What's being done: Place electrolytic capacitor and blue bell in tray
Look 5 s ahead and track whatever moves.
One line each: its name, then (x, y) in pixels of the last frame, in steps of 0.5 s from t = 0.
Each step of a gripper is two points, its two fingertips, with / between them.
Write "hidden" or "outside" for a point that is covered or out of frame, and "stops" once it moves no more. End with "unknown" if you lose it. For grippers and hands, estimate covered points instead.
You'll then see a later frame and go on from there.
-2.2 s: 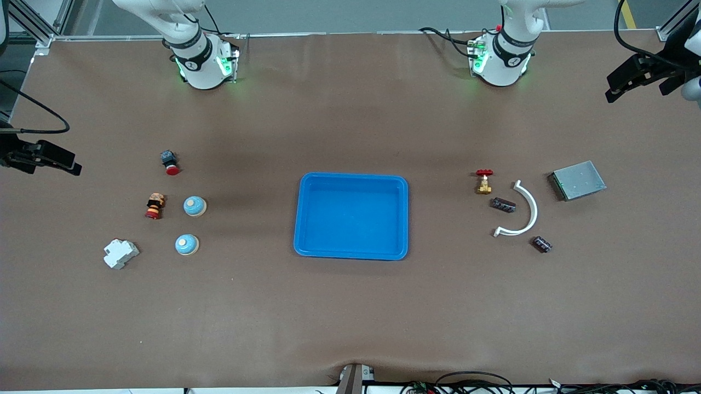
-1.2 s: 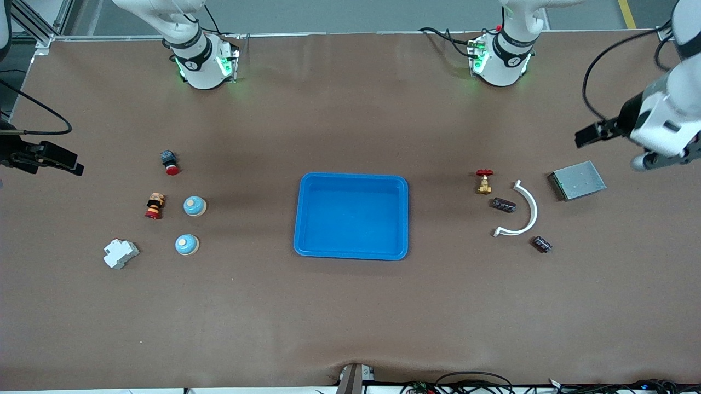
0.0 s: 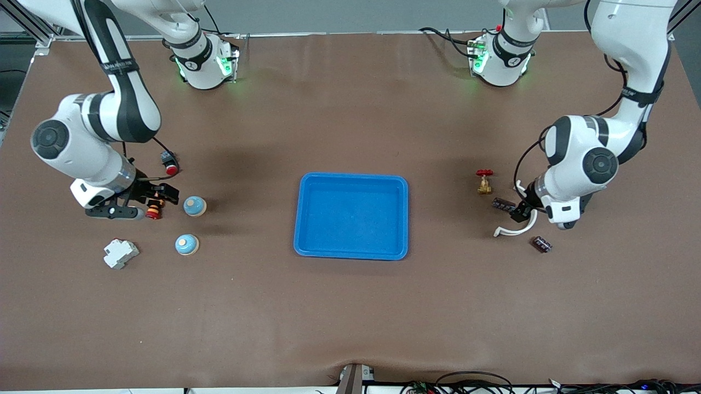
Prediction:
blue bell: (195, 206) (195, 206) (195, 206) (195, 206) (195, 206) (196, 207) (201, 207) (230, 200) (282, 191) (310, 197) (320, 201)
black electrolytic capacitor: (503, 205) (503, 205) (504, 206) (490, 209) (462, 208) (417, 190) (395, 191) (385, 206) stops
robot's left gripper: (514, 214)/(527, 194) (502, 215)/(513, 196) (504, 209)/(508, 201) (498, 218)/(501, 210) (456, 213)/(460, 204) (416, 195)/(419, 186) (396, 195)/(397, 186) (385, 210)/(386, 201) (388, 221)/(391, 196) (456, 244)/(460, 214) (528, 256)/(540, 228)
robot's right gripper: (145, 201)/(175, 201) (163, 207)/(191, 208) (173, 207)/(200, 208) (181, 206)/(208, 208) (182, 206)/(209, 207) (187, 207)/(205, 208) (191, 208)/(209, 208) (219, 199)/(238, 201) (272, 187)/(291, 193) (304, 193)/(321, 200) (316, 200)/(333, 207)

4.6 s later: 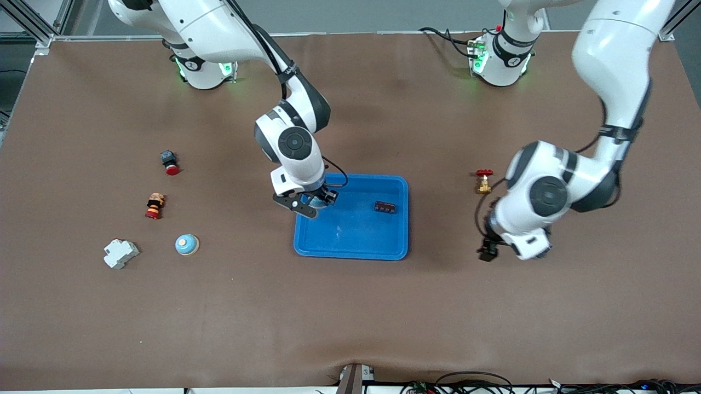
black electrolytic capacitor: hidden hidden (541, 244) (541, 244) (541, 246) (533, 252) (515, 256) (486, 251) (458, 246) (436, 239) (416, 230)
robot's left gripper: (481, 251)/(486, 221) (536, 254)/(550, 228) (538, 258)/(551, 234) (536, 253)/(544, 238) (536, 249)/(541, 241) (534, 260)/(539, 250) (513, 262)/(519, 252) (480, 251)/(486, 241) (453, 249)/(459, 238) (433, 242)/(438, 231) (412, 231)/(416, 220)
robot's right gripper: (310, 194)/(327, 202) (317, 200)/(334, 207) (318, 200)/(334, 207) (310, 201)/(336, 212) (281, 216)/(311, 224) (239, 235)/(270, 238) (188, 242)/(220, 239) (161, 249)/(192, 242) (163, 249)/(193, 242) stops

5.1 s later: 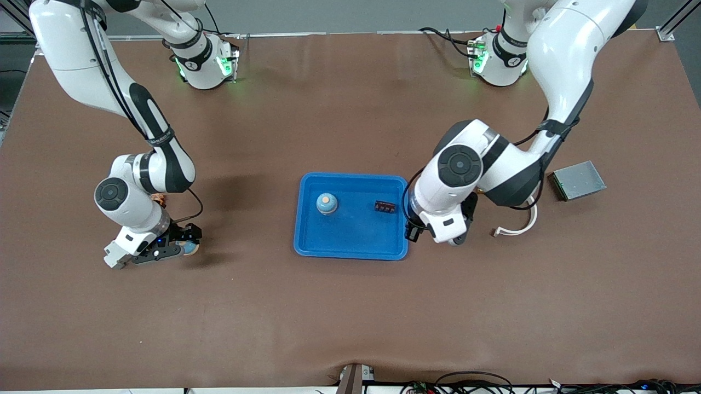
blue bell: (187, 244) (187, 244) (188, 244) (209, 240) (238, 237) (275, 233) (305, 233) (317, 230) stops
black electrolytic capacitor: (413, 229) (392, 224) stops
robot's left gripper: (409, 230)/(413, 219) (393, 221)/(396, 211) (386, 225)/(389, 215) (386, 237)/(392, 213) (410, 262)/(418, 231) (482, 259)/(500, 228) (534, 234)/(563, 208) (562, 213)/(600, 194) (583, 191)/(627, 175) (616, 157)/(664, 147) (616, 145)/(664, 137)
robot's right gripper: (167, 249)/(196, 242) (171, 248)/(196, 242) (175, 248)/(194, 243) (199, 240)/(218, 237) (228, 236)/(247, 237) (266, 230)/(286, 235) (295, 229)/(314, 235) (309, 226)/(327, 232) stops

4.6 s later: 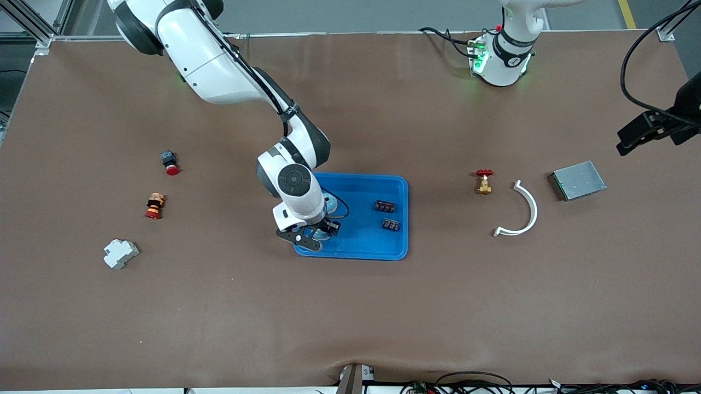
robot's left gripper: (620, 153)/(670, 143) (614, 144)/(662, 137) (594, 139)/(643, 134) (600, 123)/(648, 117) (601, 121)/(649, 114) (606, 118)/(654, 112) (611, 122)/(659, 115) (608, 127)/(655, 120) (607, 127)/(654, 120) (604, 127)/(652, 120) (600, 126)/(648, 120)
robot's right gripper: (313, 226)/(330, 233) (313, 226)/(331, 233) (308, 225)/(334, 235) (307, 225)/(333, 234) (299, 222)/(328, 232) (261, 222)/(293, 232) (235, 223)/(269, 231) (207, 220)/(243, 225) (181, 205)/(219, 209) (147, 206)/(188, 206) (74, 197)/(117, 194)

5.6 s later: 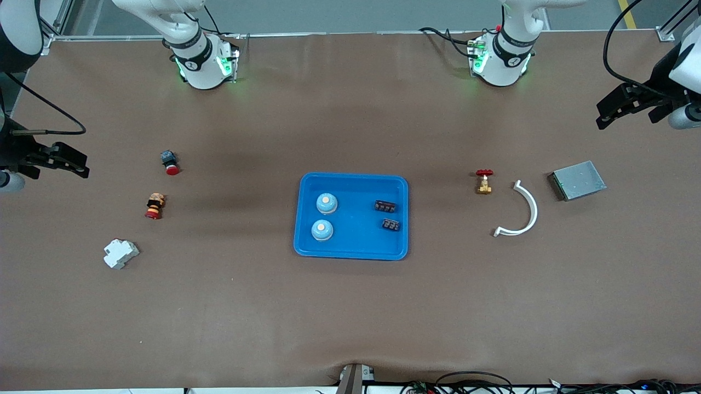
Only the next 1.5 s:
robot's left gripper: (600, 126)/(648, 120) (600, 125)/(648, 119) (604, 113)/(652, 106) (600, 118)/(648, 112)
robot's right gripper: (41, 175)/(87, 174) (36, 168)/(78, 168) (32, 161)/(73, 162) (31, 155)/(72, 156)

